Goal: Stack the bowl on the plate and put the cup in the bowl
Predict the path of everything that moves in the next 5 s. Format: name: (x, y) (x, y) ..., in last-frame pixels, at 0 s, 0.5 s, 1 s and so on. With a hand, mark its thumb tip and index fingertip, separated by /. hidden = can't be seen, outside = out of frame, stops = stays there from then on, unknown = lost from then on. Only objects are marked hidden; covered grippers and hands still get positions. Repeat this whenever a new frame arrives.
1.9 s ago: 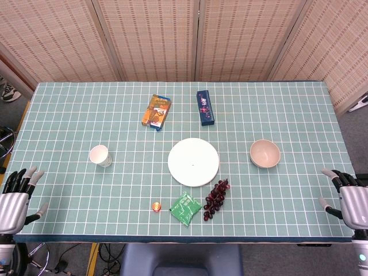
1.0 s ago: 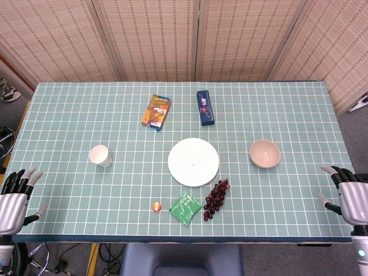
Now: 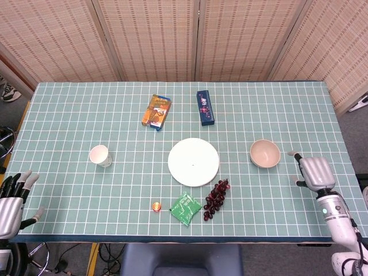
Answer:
pink bowl: (265, 154) (265, 154) (264, 152) (262, 151) (233, 141) (191, 148) (188, 155) (194, 159) stops
left hand: (43, 209)/(38, 175) (40, 210)/(35, 177) (40, 210)/(34, 177) (39, 209)/(33, 177) (37, 209)/(29, 175) (33, 212)/(25, 178) (31, 212)/(24, 179) (33, 212)/(25, 178) (40, 204)/(35, 170) (59, 189)/(61, 155) (76, 177)/(83, 143)
right hand: (293, 178)/(288, 153) (271, 170)/(267, 154) (267, 167)/(266, 160) (266, 164)/(265, 159) (243, 155)/(240, 149) (203, 160)/(199, 155) (198, 166)/(194, 161) (206, 172)/(191, 152) (236, 172)/(220, 141) (281, 172)/(275, 136) (303, 176)/(301, 136)

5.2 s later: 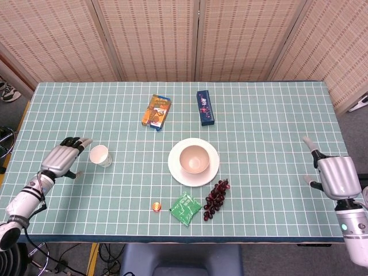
white paper cup: (101, 156) (101, 156) (101, 156) (102, 156) (105, 152) (140, 149) (176, 155) (190, 156) (192, 156) stops
left hand: (82, 173)/(91, 140) (93, 170)/(102, 139) (99, 168)/(109, 140) (101, 167)/(108, 142) (104, 161)/(111, 140) (137, 158)/(147, 138) (172, 163)/(186, 143) (185, 164)/(200, 144) (187, 165)/(202, 144) (187, 170)/(207, 146) (178, 155)/(193, 124)
right hand: (305, 178)/(304, 138) (308, 181)/(306, 141) (309, 181)/(308, 142) (309, 181)/(308, 142) (309, 181)/(308, 141) (309, 180)/(310, 141) (312, 184)/(312, 144) (313, 184)/(313, 144) (315, 184)/(316, 145) (316, 184)/(319, 145) (320, 184)/(325, 144)

